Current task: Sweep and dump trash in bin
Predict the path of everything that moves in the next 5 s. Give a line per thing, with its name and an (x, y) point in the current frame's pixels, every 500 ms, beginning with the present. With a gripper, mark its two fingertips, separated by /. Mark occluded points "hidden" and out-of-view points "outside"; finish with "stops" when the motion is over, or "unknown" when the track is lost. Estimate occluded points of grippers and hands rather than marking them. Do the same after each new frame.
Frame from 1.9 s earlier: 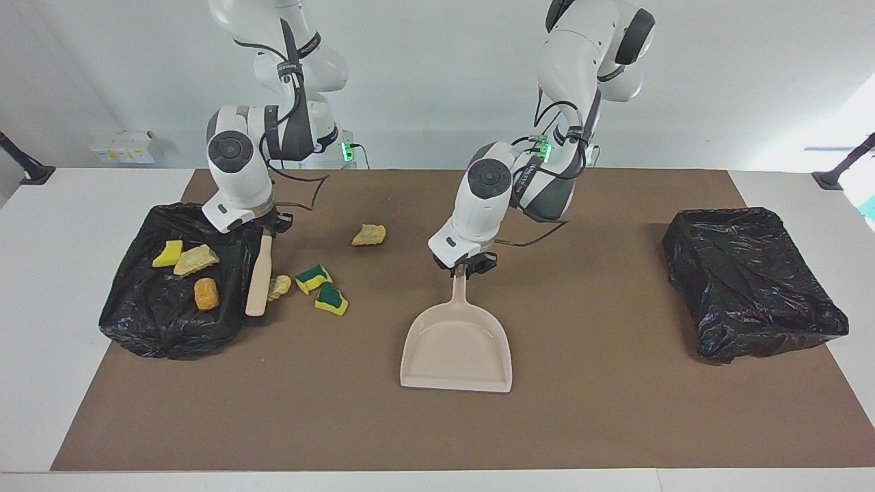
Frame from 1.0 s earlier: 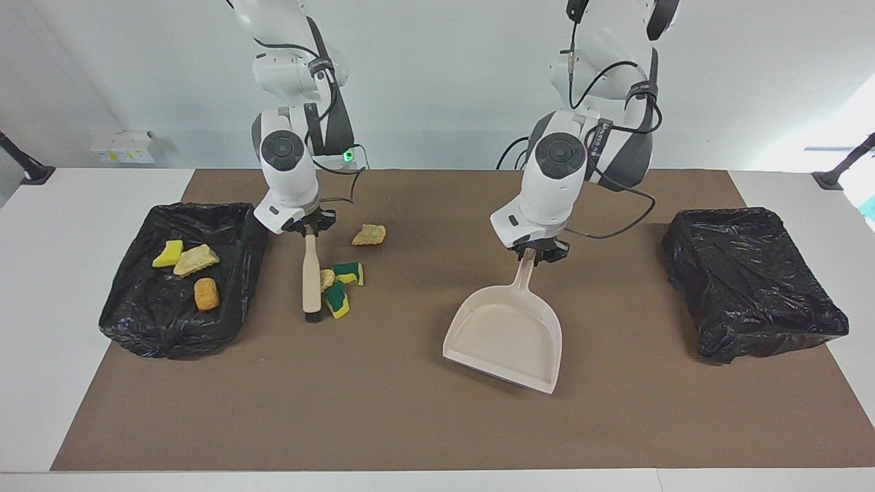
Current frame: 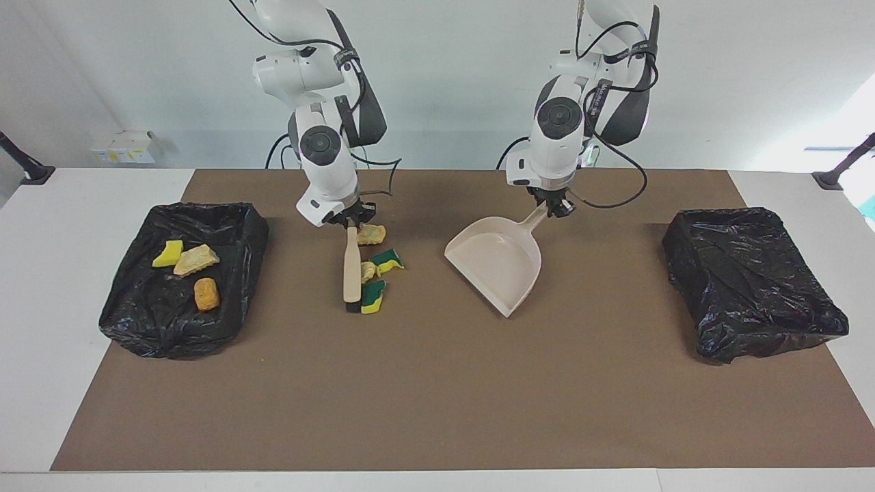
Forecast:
beige hand brush: (351, 268) (376, 264) (387, 262) (355, 235) (345, 216) (355, 224) (379, 240) (431, 237) (457, 232) (416, 252) (402, 262)
green and yellow sponge: (387, 261) (405, 253) (411, 249) (412, 249) (412, 249) (414, 250) (421, 251) (473, 246) (502, 256) stops
green and yellow sponge: (372, 297) (395, 292) (406, 291) (406, 291) (406, 291) (406, 291) (406, 292) (411, 304) (413, 310) (407, 320) (403, 325)
small croissant: (365, 272) (388, 268) (399, 267) (399, 268) (399, 268) (399, 268) (402, 268) (441, 276) (436, 288) (421, 300) (417, 307)
pale bread wedge: (369, 235) (369, 235) (369, 235) (369, 235) (369, 235) (377, 239) (394, 246) (447, 241) (483, 239) stops
robot's right gripper: (348, 227)/(358, 226) (370, 224)/(379, 224) (379, 217)/(389, 217) (364, 189)/(373, 191) (361, 176)/(369, 180) (379, 199)/(388, 202) (400, 218)/(409, 221) (424, 208)/(434, 208) (444, 196)/(453, 194) (400, 217)/(410, 216) (378, 232)/(389, 231)

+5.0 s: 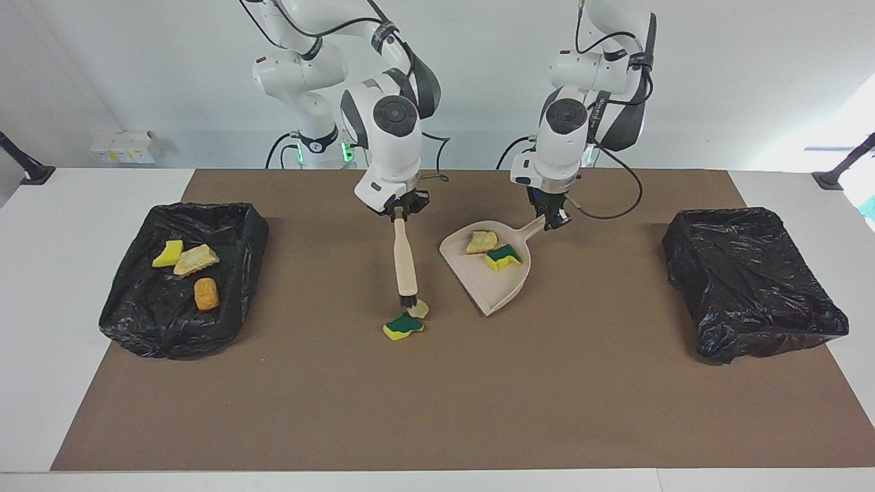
beige dustpan: (488, 261) (488, 263) (487, 270) (490, 274) (499, 280) (509, 284) (535, 284) (580, 276) (706, 236) (735, 231) (807, 230)
beige hand brush: (403, 261) (378, 292) (392, 302) (445, 266) (420, 267) (406, 262) (416, 240) (427, 222) (447, 211) (450, 212) (442, 210)
green and yellow sponge: (502, 257) (502, 259) (502, 266) (505, 269) (513, 274) (524, 277) (549, 276) (593, 266) (718, 228) (748, 222) (819, 221)
green and yellow sponge: (403, 325) (403, 327) (424, 316) (479, 288) (476, 291) (486, 295) (510, 296) (554, 288) (680, 244) (711, 240) (773, 243)
small croissant: (417, 307) (416, 307) (432, 296) (477, 266) (482, 271) (493, 275) (516, 274) (559, 265) (680, 222) (708, 217) (773, 221)
pale bread wedge: (481, 242) (481, 244) (480, 249) (480, 253) (488, 257) (499, 261) (521, 259) (563, 251) (681, 212) (709, 208) (779, 208)
robot's left gripper: (540, 221)/(548, 229) (538, 226)/(546, 234) (537, 230)/(545, 238) (537, 230)/(545, 238) (543, 233)/(552, 240) (556, 234)/(566, 241) (597, 226)/(609, 233) (671, 209)/(684, 217) (747, 178)/(760, 186) (811, 165)/(826, 172) (860, 167)/outside
robot's right gripper: (380, 230)/(391, 229) (352, 275)/(363, 273) (394, 255)/(404, 251) (428, 223)/(437, 219) (401, 231)/(410, 227) (383, 218)/(393, 215) (409, 187)/(419, 186) (421, 170)/(430, 169) (440, 176)/(449, 175) (436, 175)/(453, 174) (412, 165)/(448, 165)

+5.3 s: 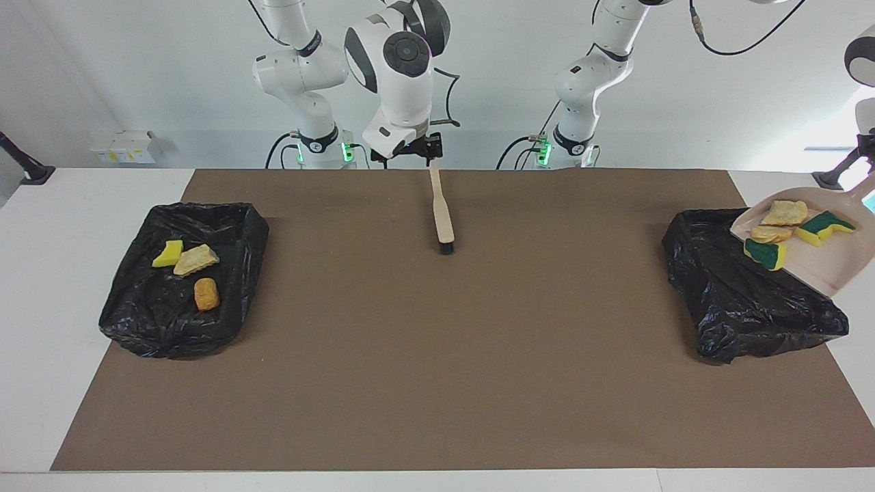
beige dustpan: (813, 236) (815, 238) (820, 234) (827, 236) (823, 240) (822, 242) (818, 234) (802, 236) (793, 237) (707, 272) (589, 301)
green and yellow sponge: (823, 228) (822, 231) (819, 229) (807, 239) (795, 245) (785, 253) (781, 271) (781, 271) hidden (781, 271) (781, 271)
green and yellow sponge: (764, 254) (748, 264) (741, 265) (748, 271) stops
small croissant: (770, 234) (724, 253) (703, 243) stops
pale bread wedge: (785, 213) (766, 223) (745, 234) (749, 236) (749, 236) (749, 236) (749, 236) hidden hidden (749, 236) (749, 236)
robot's left gripper: outside outside outside outside outside outside outside (853, 160)/(871, 168) (738, 187)/(756, 191) (650, 217)/(667, 220) (563, 230)/(578, 232)
robot's right gripper: (388, 166)/(426, 164) (325, 175)/(369, 168) (295, 176)/(341, 169) (268, 185)/(318, 180) (196, 186)/(248, 188) (188, 167)/(237, 171) (200, 165)/(247, 167) stops

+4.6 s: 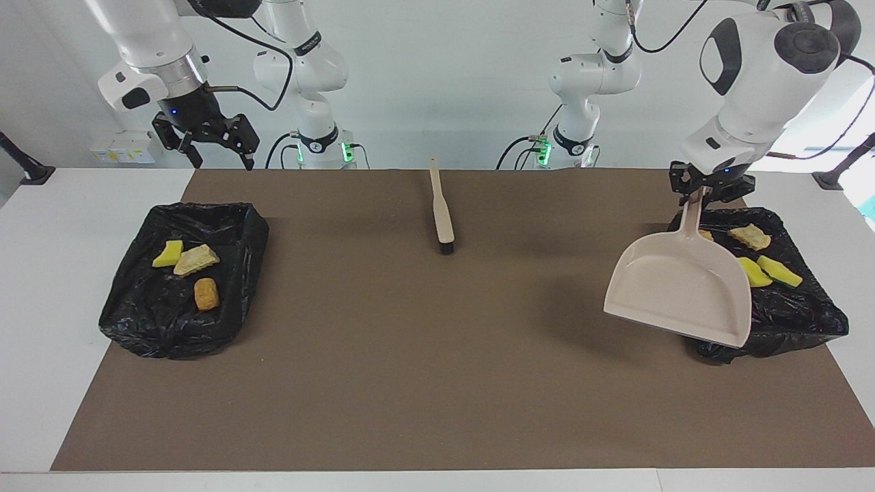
beige dustpan: (681, 283) (560, 307) (484, 337) (453, 339) (445, 334) stops
robot's left gripper: (627, 222)/(644, 225) (543, 231)/(558, 233) (472, 262)/(486, 263) (446, 265)/(460, 267) (438, 267)/(451, 268) (435, 266)/(450, 267) (438, 260)/(476, 261) (504, 265)/(542, 261) (581, 244)/(620, 241) (625, 215)/(666, 215) (661, 194)/(704, 196)

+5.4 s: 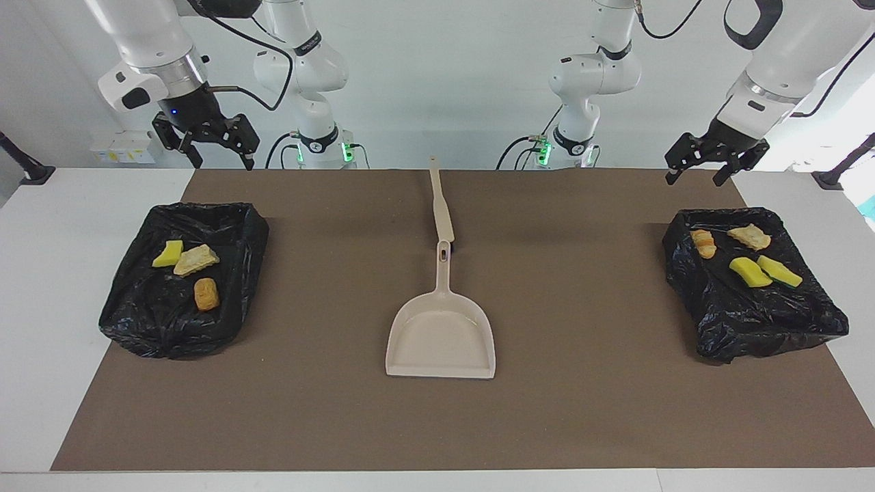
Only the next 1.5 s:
robot's left gripper: (670, 166)/(715, 167) (677, 153)/(722, 153) (680, 152)/(723, 149) (684, 147)/(729, 145)

